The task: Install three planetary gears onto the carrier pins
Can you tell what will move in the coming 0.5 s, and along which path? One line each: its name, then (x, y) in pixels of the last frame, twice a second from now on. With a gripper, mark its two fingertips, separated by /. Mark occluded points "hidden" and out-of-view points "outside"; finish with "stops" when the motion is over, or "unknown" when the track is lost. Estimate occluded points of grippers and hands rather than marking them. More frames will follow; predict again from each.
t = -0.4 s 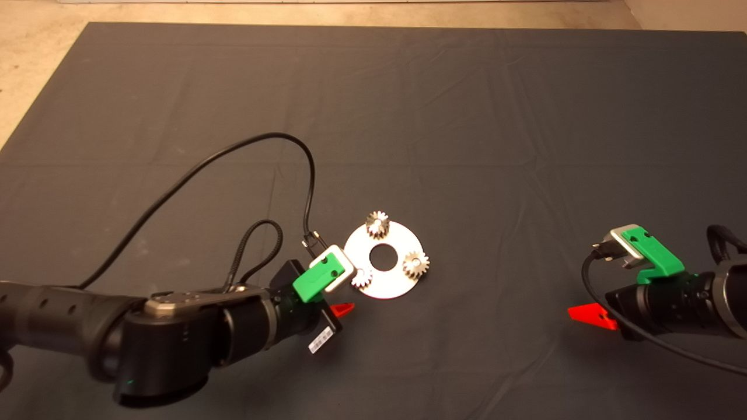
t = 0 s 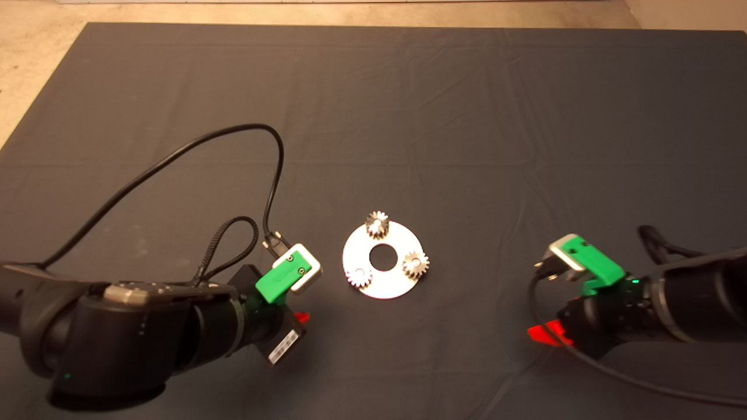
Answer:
robot's left gripper: (286, 300)/(302, 317) (261, 384)/(281, 399)
robot's right gripper: (532, 331)/(566, 308) (525, 360)/(558, 332)

